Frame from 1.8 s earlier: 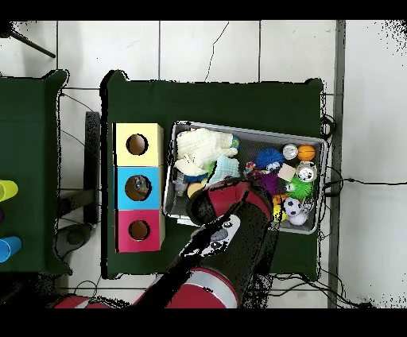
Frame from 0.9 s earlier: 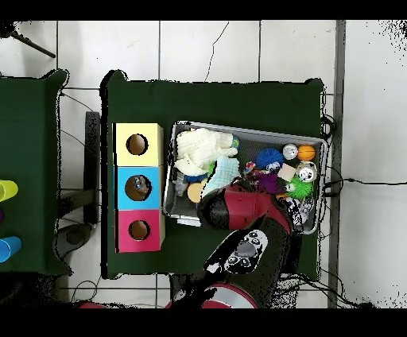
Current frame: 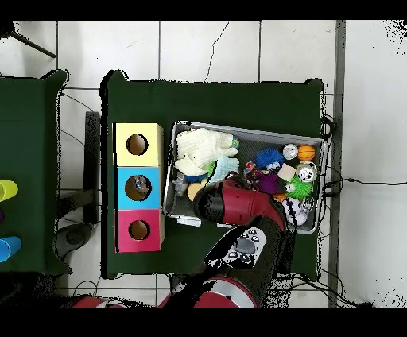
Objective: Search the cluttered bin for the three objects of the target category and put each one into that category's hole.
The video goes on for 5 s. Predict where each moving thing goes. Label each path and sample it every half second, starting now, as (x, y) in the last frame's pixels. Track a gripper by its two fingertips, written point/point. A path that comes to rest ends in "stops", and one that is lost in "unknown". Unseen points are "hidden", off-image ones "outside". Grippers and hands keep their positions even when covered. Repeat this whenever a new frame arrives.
multicolored fabric toy: (251, 173) (251, 173) (251, 173) (252, 174) (253, 175) (253, 174) (254, 167) stops
gripper: (248, 175)/(259, 182) (242, 170)/(252, 176) (240, 168)/(249, 174) (237, 169)/(245, 178) (233, 173)/(240, 182) (228, 172)/(235, 181) (232, 158)/(240, 166) (236, 164)/(238, 166) (237, 166)/(237, 166) (240, 168)/(240, 168) (242, 165)/(242, 165)

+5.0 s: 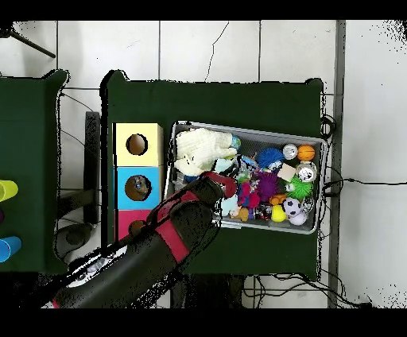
light blue cloth: (225, 184) (229, 179) (239, 173) (235, 169) (232, 168) (231, 168) (224, 169) (221, 171) (223, 174) (225, 173) (226, 172)
clear plastic capsule ball: (246, 167) (268, 174) (277, 172) (265, 173) (250, 175) (246, 175) (237, 176) (233, 177) (241, 185) (249, 185) (253, 181)
gripper: (242, 165)/(242, 165) (261, 173)/(261, 173) (273, 174)/(273, 174) (257, 172)/(257, 172) (245, 174)/(245, 174) (241, 171)/(241, 171) (223, 169)/(234, 175) (220, 171)/(230, 177) (227, 181)/(238, 185) (245, 184)/(256, 188) (261, 187)/(272, 192)

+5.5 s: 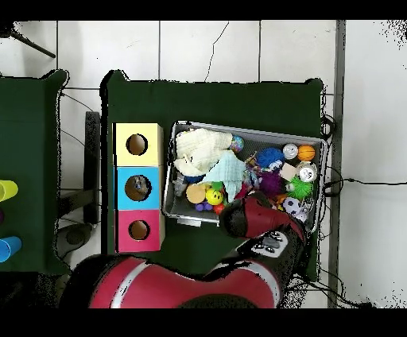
gripper: (269, 191)/(279, 197) (260, 184)/(269, 192) (249, 185)/(259, 192) (241, 202)/(251, 208) (247, 195)/(258, 202) (248, 182)/(259, 188) (246, 173)/(256, 179) (245, 172)/(256, 178) (250, 174)/(261, 180) stops

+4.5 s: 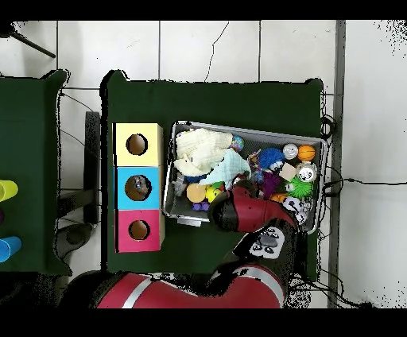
clear plastic capsule ball: (256, 176) (256, 176) (255, 176) (255, 176) (255, 176) (254, 176) (256, 173) (256, 170) (258, 168) (258, 167) (256, 163)
multicolored fabric toy: (256, 161) (256, 161) (256, 161) (256, 161) (256, 161) (256, 161) (256, 160) (256, 157) (256, 155) (256, 152) (255, 151)
gripper: (253, 174)/(264, 180) (253, 173)/(264, 179) (258, 171)/(269, 177) (263, 171)/(274, 179) (259, 173)/(269, 180) (251, 179)/(261, 186) (253, 178)/(263, 184) (255, 174)/(265, 180) (261, 175)/(263, 176) (264, 174)/(264, 174) (262, 168)/(262, 168)

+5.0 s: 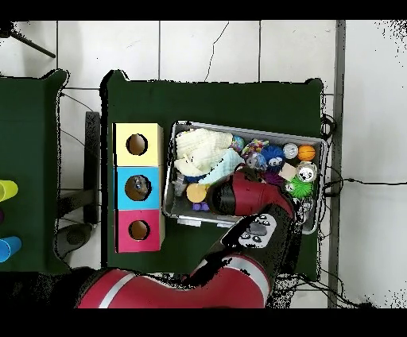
gripper: (262, 168)/(262, 168) (264, 158)/(264, 158) (269, 154)/(269, 154) (267, 147)/(276, 155) (253, 141)/(263, 149) (239, 144)/(248, 152) (234, 154)/(245, 161) (237, 162)/(248, 169) (245, 167)/(256, 173) (247, 167)/(258, 173) (250, 165)/(261, 171)

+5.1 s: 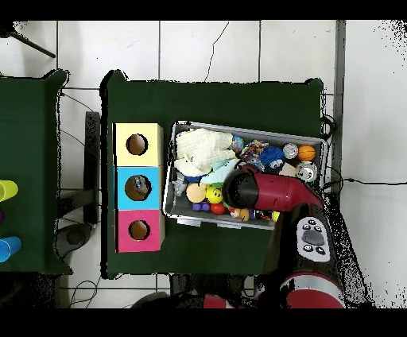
gripper: (251, 164)/(262, 170) (248, 158)/(259, 165) (248, 156)/(259, 163) (247, 163)/(258, 170) (248, 169)/(258, 176) (252, 171)/(262, 177) (254, 171)/(263, 177) (259, 174)/(259, 174) (257, 172)/(257, 172) (252, 163)/(252, 163) (256, 160)/(256, 160)

